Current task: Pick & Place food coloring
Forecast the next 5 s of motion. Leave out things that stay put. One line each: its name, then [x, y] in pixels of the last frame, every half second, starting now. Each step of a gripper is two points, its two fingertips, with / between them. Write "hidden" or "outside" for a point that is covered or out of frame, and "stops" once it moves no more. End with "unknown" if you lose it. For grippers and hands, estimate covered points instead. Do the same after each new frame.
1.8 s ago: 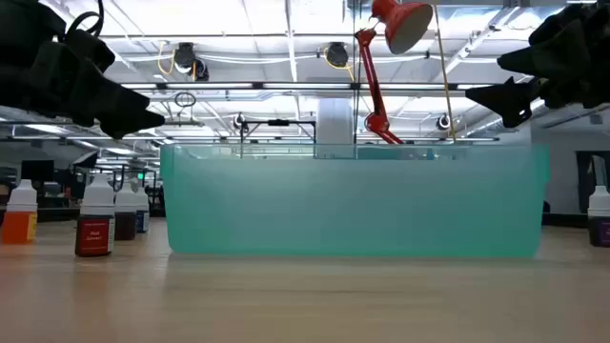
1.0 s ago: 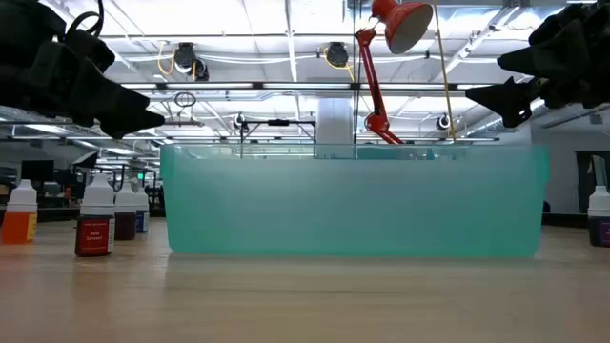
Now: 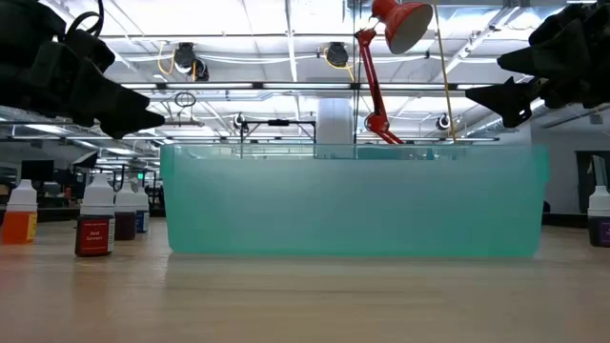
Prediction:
robot's right gripper: [493, 86]/[467, 112] [493, 86]/[467, 112] [492, 83]/[467, 110] [477, 72]/[463, 107] [475, 73]/[462, 104] [467, 87]/[463, 105] [481, 132]/[487, 139] [474, 183]/[480, 184] [478, 199]/[485, 201] [483, 203]/[489, 204] [484, 203]/[489, 204]

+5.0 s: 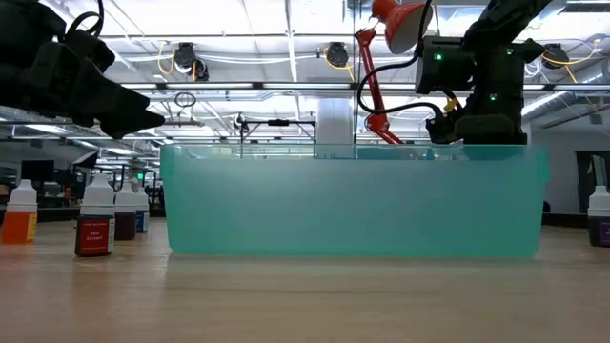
robot's right gripper: [484, 203]/[489, 204] [484, 203]/[488, 204] [485, 203]/[490, 204] [485, 203]/[489, 204] [486, 210]/[489, 210] [487, 210]/[488, 210] [436, 142]/[436, 143] [395, 140]/[394, 140] [383, 203]/[381, 202] [382, 209]/[378, 208] [463, 134]/[462, 140]

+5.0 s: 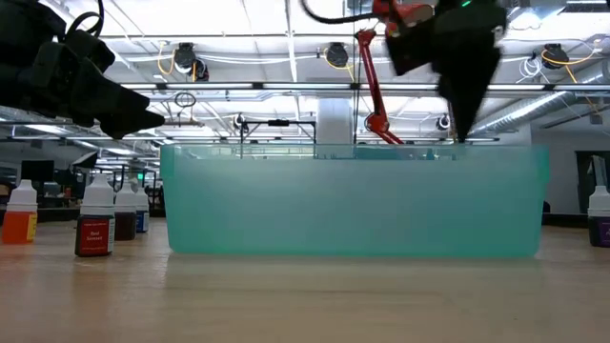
purple food coloring bottle: [601, 217] [601, 217] [601, 217] [601, 217] [601, 217] [604, 218] [607, 218] [575, 203] [495, 166] [416, 130] hidden
robot's right gripper: [463, 134]/[462, 140] [569, 176]/[568, 182] [599, 178]/[595, 188] [588, 182]/[586, 189] [599, 200]/[594, 203] outside outside [607, 218]/[604, 219] [482, 111]/[482, 113] [417, 131]/[415, 133] [422, 194]/[420, 194]

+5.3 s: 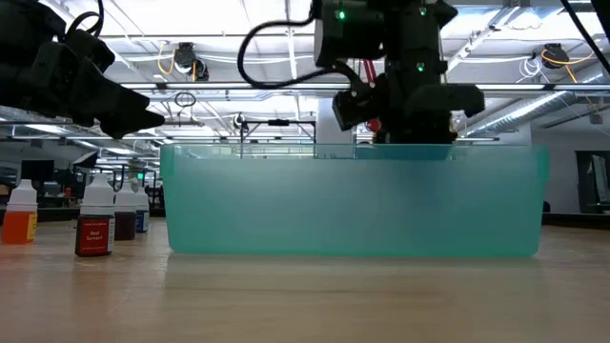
robot's left gripper: [168, 121]/[154, 103] [168, 121]/[154, 103] [168, 121]/[154, 103] [168, 121]/[154, 103] [168, 121]/[154, 103] [168, 121]/[154, 103] [170, 114]/[156, 95] [171, 105]/[158, 81] [188, 115]/[194, 98] [233, 172]/[230, 172] [223, 212]/[217, 219]
robot's right gripper: [420, 206]/[417, 206] [436, 214]/[428, 213] [441, 118]/[437, 128] [459, 98]/[461, 106] [450, 105]/[443, 118] [461, 115]/[455, 123] stops

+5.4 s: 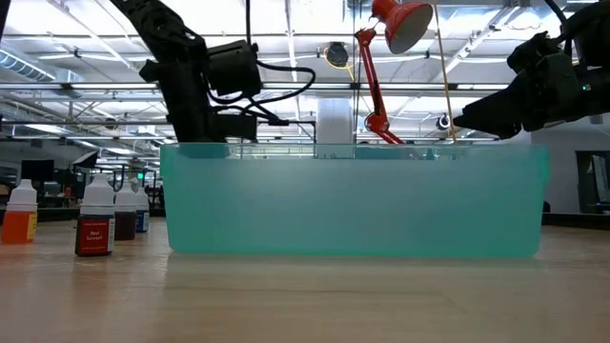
robot's left gripper: [229, 208]/[224, 215] [226, 209]/[221, 215] [225, 211]/[223, 213] [227, 204]/[226, 205] [256, 131]/[254, 131] [263, 133]/[260, 131] [253, 179]/[250, 178] [261, 208]/[258, 208] [265, 201]/[259, 200] [236, 141]/[233, 139] [173, 151]/[181, 153]

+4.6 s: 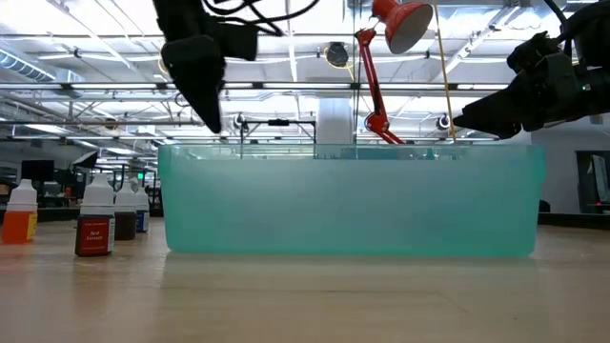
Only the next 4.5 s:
robot's left gripper: [221, 136]/[222, 135] [168, 156]/[176, 159] [161, 185]/[169, 188] [171, 194]/[178, 194] [185, 199]/[190, 199] [182, 214]/[187, 216] [181, 213]/[185, 217] [180, 214]/[181, 216] [187, 207]/[187, 208] [256, 121]/[256, 120]

